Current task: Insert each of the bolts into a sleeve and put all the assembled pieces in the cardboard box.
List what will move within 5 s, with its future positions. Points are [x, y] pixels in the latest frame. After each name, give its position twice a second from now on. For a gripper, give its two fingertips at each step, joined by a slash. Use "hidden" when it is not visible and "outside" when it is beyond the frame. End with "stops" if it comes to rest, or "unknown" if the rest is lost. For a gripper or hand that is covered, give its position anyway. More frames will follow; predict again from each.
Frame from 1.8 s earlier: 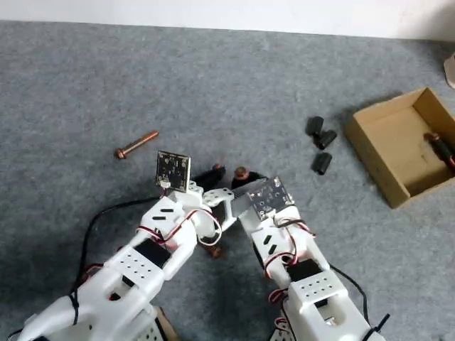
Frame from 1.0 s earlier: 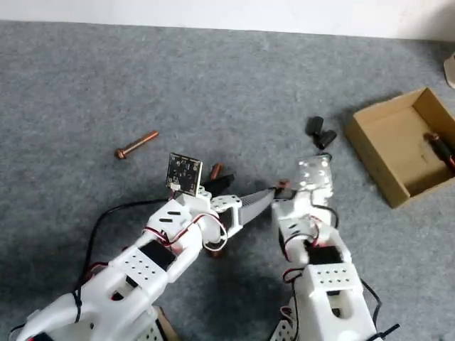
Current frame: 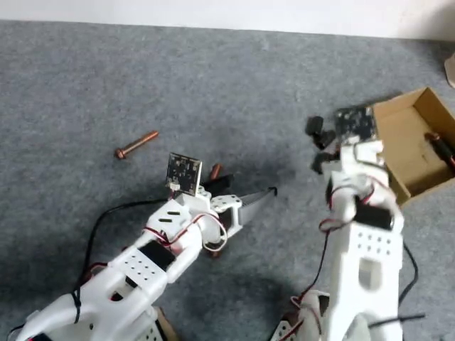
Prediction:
left gripper: [232, 177]/[275, 189] [233, 177]/[275, 189] [233, 177]/[275, 189] [233, 177]/[275, 189] [231, 175]/[273, 187] [223, 172]/[266, 181] [215, 167]/[258, 174] [206, 163]/[250, 168] [195, 156]/[229, 156] [188, 151]/[216, 148] [187, 150]/[215, 147]
right gripper: [338, 152]/[353, 151] [370, 145]/[384, 144] [401, 137]/[415, 136] [420, 141]/[433, 138] [423, 145]/[438, 140] [409, 134]/[428, 131] [392, 121]/[414, 119] [375, 107]/[401, 107] [341, 108]/[365, 109] [319, 110]/[343, 112] [317, 115]/[341, 118]

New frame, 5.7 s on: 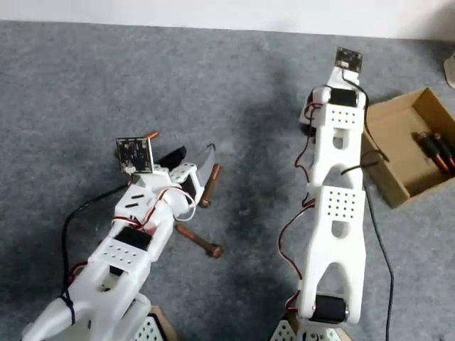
left gripper: [185, 148]/[213, 146] [151, 121]/[178, 112] [147, 147]/[177, 139] [148, 183]/[167, 197] [161, 212]/[165, 234] [182, 231]/[173, 253] [197, 235]/[187, 255] [208, 235]/[198, 254] [208, 237]/[200, 253] [208, 239]/[203, 251] [208, 242]/[204, 249]

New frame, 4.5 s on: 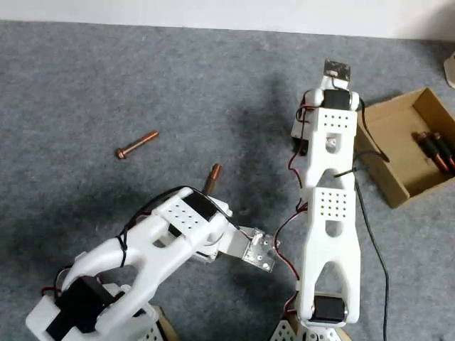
left gripper: [208, 239]/[203, 251] [208, 242]/[204, 249] [208, 242]/[204, 249] [208, 241]/[204, 248] [207, 239]/[203, 246] [204, 235]/[201, 242] [201, 230]/[199, 238] [204, 222]/[205, 230] [207, 210]/[209, 217] [200, 197]/[204, 203] [193, 185]/[199, 190]
right gripper: [307, 126]/[329, 130] [308, 126]/[330, 130] [309, 126]/[330, 130] [312, 126]/[332, 130] [313, 126]/[332, 130] [313, 126]/[330, 130] [313, 126]/[329, 130] [314, 126]/[329, 130] [318, 127]/[332, 131] [327, 128]/[341, 133] [319, 133]/[333, 135]

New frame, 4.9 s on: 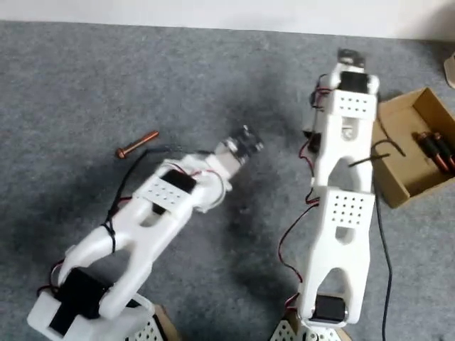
copper bolt: hidden hidden hidden hidden hidden hidden [201, 179] [198, 144] [213, 157] [210, 142] [212, 145]
black sleeve: hidden hidden hidden hidden hidden [291, 186] [277, 190] [263, 195] [257, 184] [251, 186] [249, 189]
left gripper: [195, 188]/[200, 193] [189, 177]/[196, 180] [191, 171]/[198, 174] [195, 176]/[202, 178] [194, 179]/[201, 181] [193, 182]/[200, 184] [200, 167]/[207, 168] [196, 129]/[205, 129] [210, 142]/[220, 141] [204, 126]/[215, 125] [202, 128]/[216, 126]
right gripper: [321, 134]/[335, 136] [317, 133]/[332, 134] [330, 139]/[344, 140] [325, 157]/[339, 157] [305, 168]/[318, 167] [285, 178]/[298, 177] [270, 181]/[283, 178] [256, 186]/[268, 183] [249, 176]/[261, 171] [242, 178]/[255, 173] [240, 182]/[253, 176]

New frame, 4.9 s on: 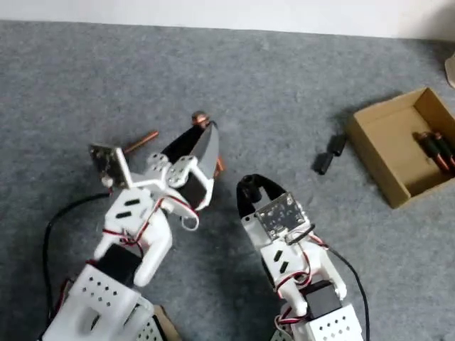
copper bolt: [210, 142] [221, 157] [226, 163] [227, 162] [227, 161] [230, 157] [231, 155] [233, 156] [233, 156] [231, 152] [229, 151]
black sleeve: [250, 189] [246, 191] [245, 192] [245, 192] [245, 192] [245, 192] [245, 192] [244, 192] [244, 191] [241, 187] [237, 185]
left gripper: [200, 125]/[213, 123] [211, 141]/[225, 139] [216, 147]/[230, 145] [217, 146]/[231, 145] [218, 145]/[232, 143] [221, 139]/[234, 138] [223, 138]/[236, 136] [225, 140]/[238, 138] [224, 139]/[238, 137] [221, 135]/[235, 133] [220, 134]/[234, 132]
right gripper: [241, 181]/[254, 176] [236, 183]/[249, 178] [235, 184]/[247, 178] [235, 184]/[247, 178] [235, 184]/[247, 178] [235, 184]/[247, 178] [235, 184]/[247, 178] [234, 184]/[247, 178] [234, 182]/[246, 177] [231, 178]/[244, 173] [227, 176]/[240, 171]

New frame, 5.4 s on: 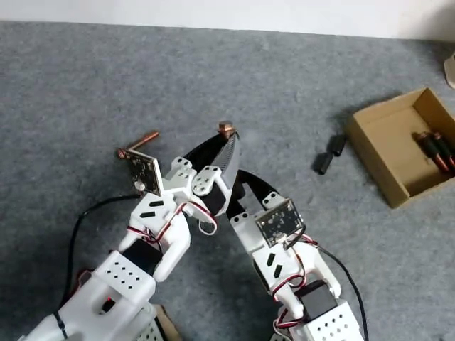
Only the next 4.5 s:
copper bolt: [231, 151] [239, 163] [248, 173] [264, 178] [286, 182] [301, 190] hidden hidden hidden hidden
black sleeve: [237, 185] [243, 181] [251, 178] [264, 177] [285, 181] [300, 189] hidden hidden hidden hidden
left gripper: [223, 134]/[236, 133] [231, 148]/[246, 147] [236, 158]/[257, 160] [228, 159]/[271, 172] [226, 163]/[268, 177] [208, 154]/[246, 160] [207, 154]/[227, 154] [207, 155]/[224, 154] [209, 157]/[227, 158] [212, 159]/[230, 161]
right gripper: [227, 177]/[240, 172] [237, 173]/[250, 169] [245, 170]/[261, 167] [255, 170]/[278, 168] [276, 174]/[293, 170] [290, 183]/[306, 180] [306, 188]/[321, 185] [335, 177]/[349, 175] [361, 168]/[375, 164] [375, 164]/[388, 161]

